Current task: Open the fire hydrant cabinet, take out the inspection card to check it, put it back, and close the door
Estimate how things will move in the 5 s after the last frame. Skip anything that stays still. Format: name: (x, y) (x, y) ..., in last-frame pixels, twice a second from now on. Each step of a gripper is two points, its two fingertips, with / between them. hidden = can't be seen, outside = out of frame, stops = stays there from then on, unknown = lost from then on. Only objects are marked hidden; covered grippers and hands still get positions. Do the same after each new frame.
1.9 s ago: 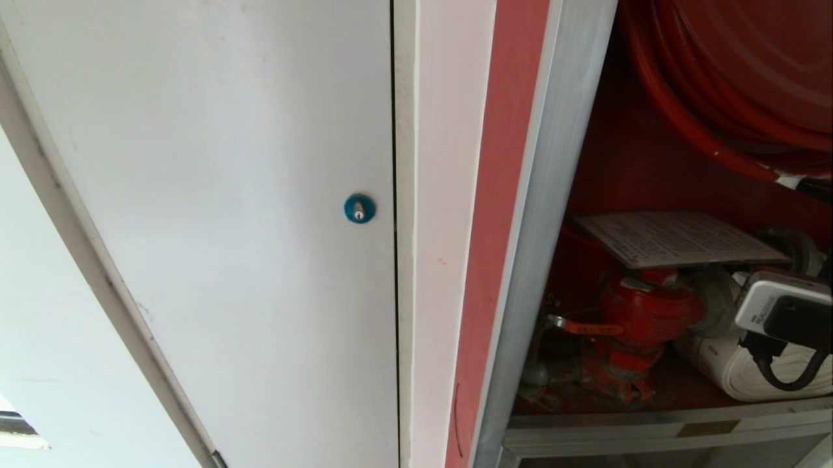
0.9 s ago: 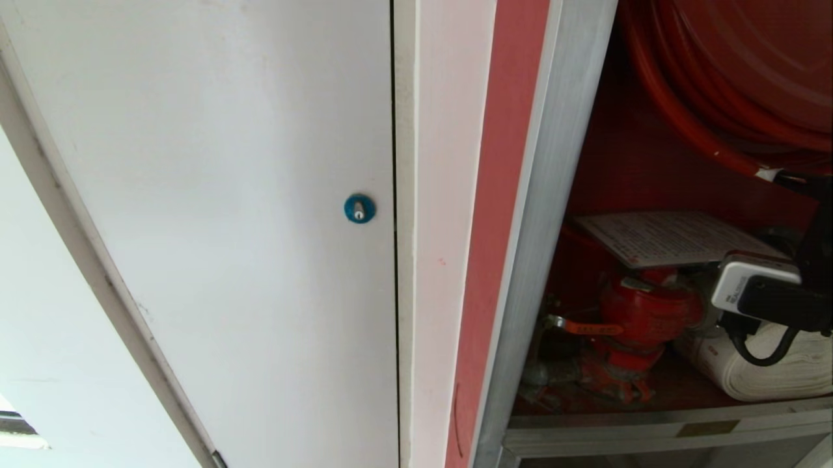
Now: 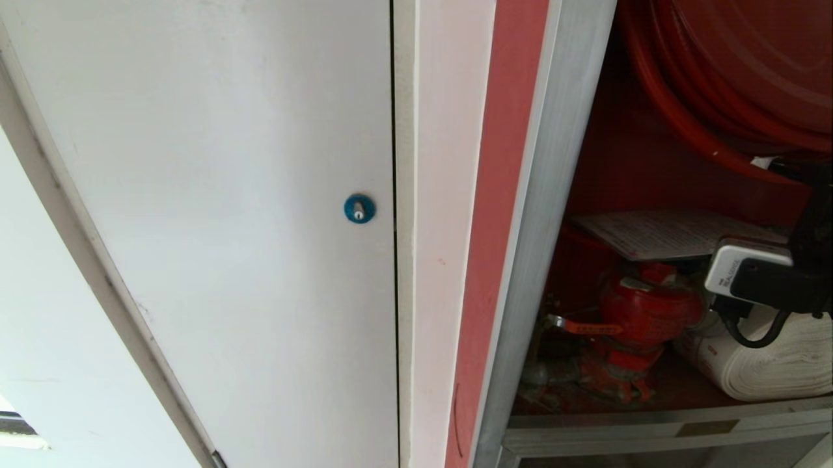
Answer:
laminated inspection card: (679, 235) (692, 228) (692, 223) (691, 219) (689, 216) (685, 212) (683, 223) (682, 234) (683, 242) stops
right gripper: (751, 161)/(720, 252) (741, 156)/(711, 245) (732, 152)/(703, 241) (738, 145)/(708, 235) (752, 135)/(720, 226) (761, 123)/(727, 216) (762, 138)/(728, 232) (763, 155)/(729, 250) (766, 180)/(728, 274) (755, 177)/(718, 268) (744, 173)/(709, 263)

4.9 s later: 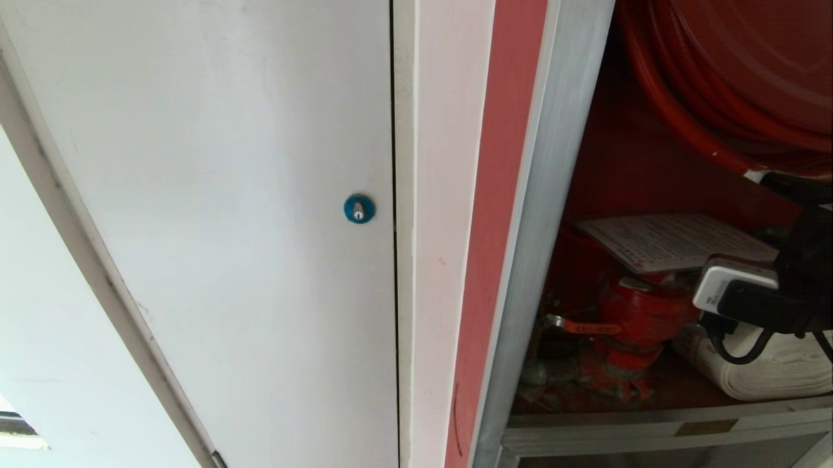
laminated inspection card: (683, 242) (680, 239) (677, 236) (674, 234) (671, 226) (667, 219) (665, 209) (666, 208) (681, 203) (713, 217) (747, 236)
right gripper: (745, 174)/(709, 264) (737, 167)/(703, 256) (730, 160)/(697, 249) (723, 154)/(691, 242) (715, 156)/(684, 242) (707, 158)/(677, 242) (696, 181)/(687, 207) (694, 192)/(691, 200) (713, 186)/(711, 194) (758, 210)/(755, 218) (785, 225)/(782, 233)

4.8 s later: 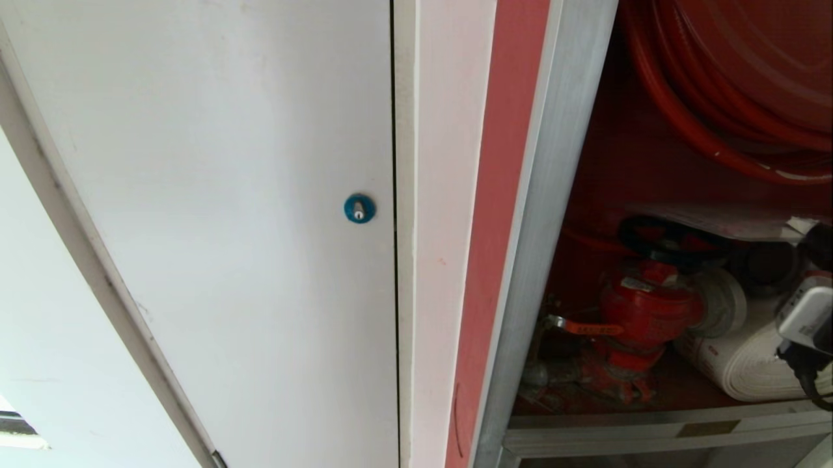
laminated inspection card: (733, 225) (768, 252) (802, 279) (799, 349) (790, 427) (763, 467) (715, 467) (647, 410) (565, 314) (506, 252) (512, 264)
right gripper: (785, 225)/(782, 233) outside outside outside outside outside outside outside outside (613, 241)/(618, 245) (619, 257)/(624, 261)

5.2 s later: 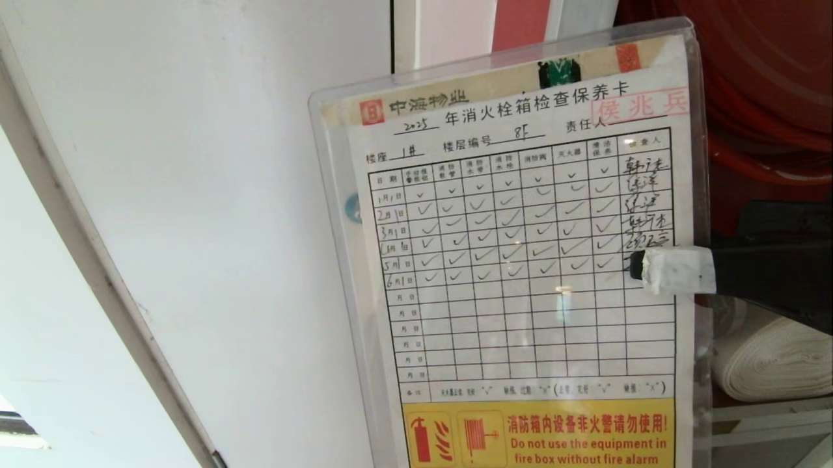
laminated inspection card: (521, 269) (549, 267) (580, 216) (615, 175) (621, 163) (640, 215) (678, 265) (726, 279) (761, 259) (789, 228) (797, 211)
right gripper: (630, 265)/(635, 268) (673, 266)/(677, 270) (742, 214)/(746, 220) (809, 144)/(812, 150) (768, 143)/(770, 150) (752, 210)/(755, 216) (773, 274)/(776, 278) (817, 289)/(818, 294) outside outside outside

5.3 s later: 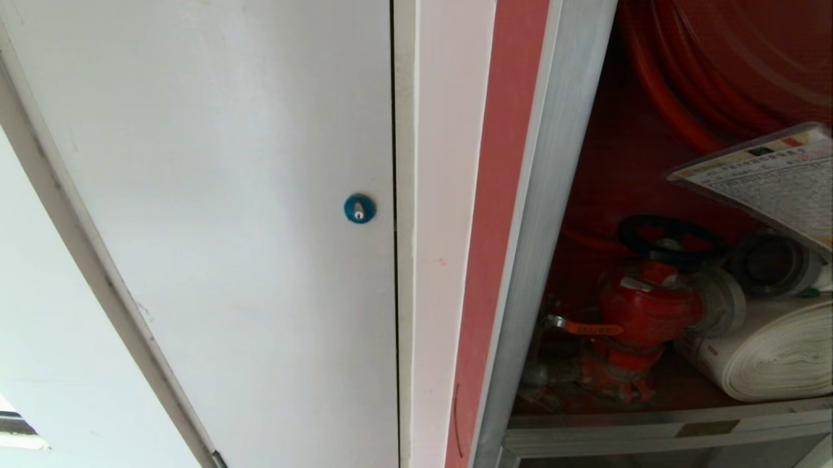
laminated inspection card: (803, 199) (768, 204) (743, 205) (720, 208) (708, 212) (703, 216) (695, 218) (692, 224) (695, 231) (696, 236) (696, 238)
right gripper: outside outside outside (765, 204)/(765, 212) (752, 210)/(752, 217) (742, 214)/(742, 222) (732, 214)/(732, 222) (729, 219)/(729, 228) (729, 200)/(725, 251) (742, 199)/(738, 283) (773, 217)/(769, 311)

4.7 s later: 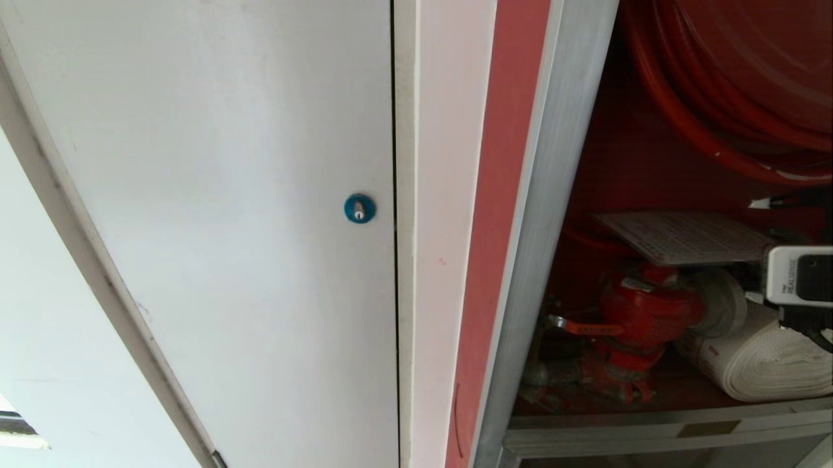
right gripper: (750, 204)/(746, 295) (785, 224)/(780, 318) outside outside outside outside outside outside outside outside outside

